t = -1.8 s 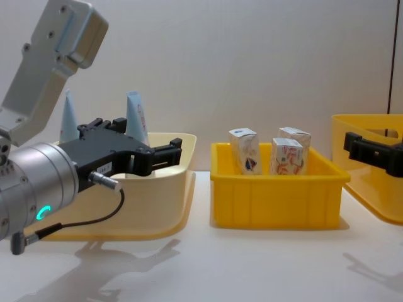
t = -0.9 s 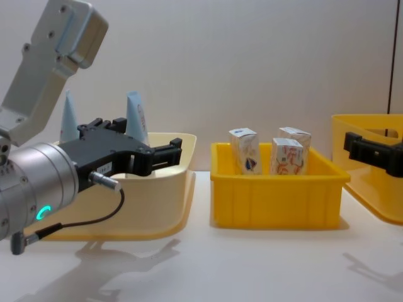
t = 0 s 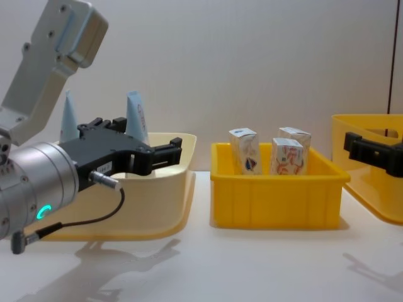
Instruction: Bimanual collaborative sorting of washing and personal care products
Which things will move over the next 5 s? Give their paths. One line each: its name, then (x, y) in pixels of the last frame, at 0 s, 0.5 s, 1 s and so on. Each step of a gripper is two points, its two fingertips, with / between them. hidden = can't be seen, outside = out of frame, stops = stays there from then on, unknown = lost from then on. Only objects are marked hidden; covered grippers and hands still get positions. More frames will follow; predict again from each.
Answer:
blue and white cleanser tube: (139, 152) (139, 152) (139, 152) (139, 152) (140, 151) (141, 149) (144, 136) (158, 96) (190, 67) (237, 66) (262, 78)
left gripper: (177, 150)/(121, 127) (169, 141)/(114, 121) (155, 134)/(101, 120) (160, 135)/(109, 124) (160, 135)/(118, 127) (157, 132)/(126, 128) (156, 117)/(135, 114) (168, 74)/(149, 75) (198, 41)/(179, 45) (244, 37)/(223, 41) (271, 46)/(249, 50)

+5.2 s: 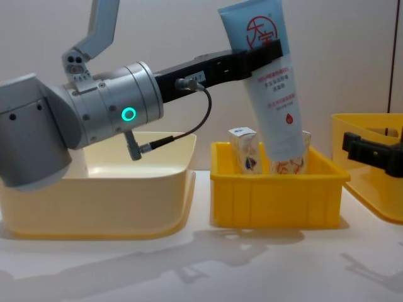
blue and white cleanser tube: (268, 81) (273, 83) (275, 84) (275, 84) (275, 84) (273, 82) (308, 77) (375, 45) hidden hidden hidden
left gripper: (278, 48)/(256, 52) (283, 50)/(261, 53) (285, 51)/(263, 54) (285, 51)/(263, 54) (285, 51)/(263, 54) (292, 50)/(260, 54) (301, 50)/(258, 53) stops
right gripper: (348, 144)/(402, 135) (316, 145)/(373, 131) (284, 142)/(339, 122) (270, 134)/(316, 118) (256, 126)/(293, 115) (256, 125)/(290, 114) (292, 117)/(325, 108) (359, 86)/(392, 80) outside outside outside

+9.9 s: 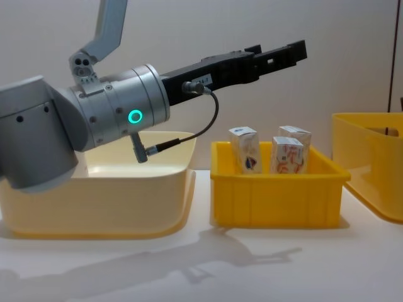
left gripper: (302, 50)/(256, 53) (302, 50)/(256, 53) (302, 50)/(256, 53) (302, 50)/(256, 54) (281, 82)/(234, 79) (249, 116)/(200, 106) (216, 137)/(164, 121) (185, 149)/(131, 126) (177, 151)/(122, 128) stops
right gripper: outside outside outside outside outside (375, 101)/(402, 98) (353, 136)/(402, 128) (349, 144)/(402, 136) (341, 142)/(398, 134) (316, 135)/(373, 128) (290, 132)/(344, 127)

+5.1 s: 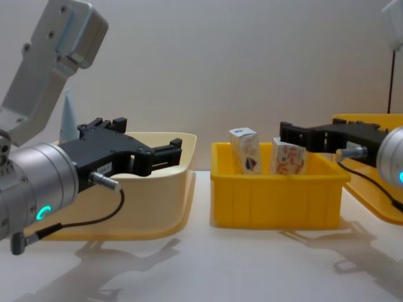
red-patterned white soap box: (286, 173) (286, 173) (285, 173) (279, 173) (278, 157) (285, 120) (329, 83) (381, 46) (402, 47) (402, 72) (402, 97)
right gripper: (285, 131)/(338, 127) (268, 139)/(320, 137) (256, 146)/(304, 145) (258, 148)/(291, 147) (265, 134)/(288, 133) (272, 96)/(296, 96) (321, 58)/(336, 59) (380, 20)/(384, 22) (402, 20)/(402, 23) (400, 45)/(402, 47) (398, 71)/(402, 72)

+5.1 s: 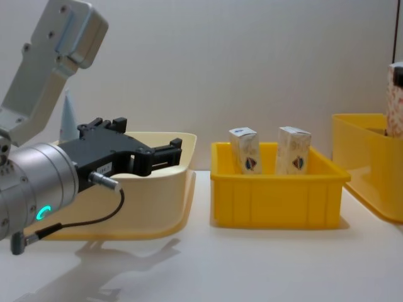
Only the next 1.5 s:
red-patterned white soap box: (402, 103) (395, 154) hidden hidden
right gripper: (397, 76)/(402, 77) (387, 90)/(402, 91) (378, 94)/(402, 94) (361, 72)/(402, 74)

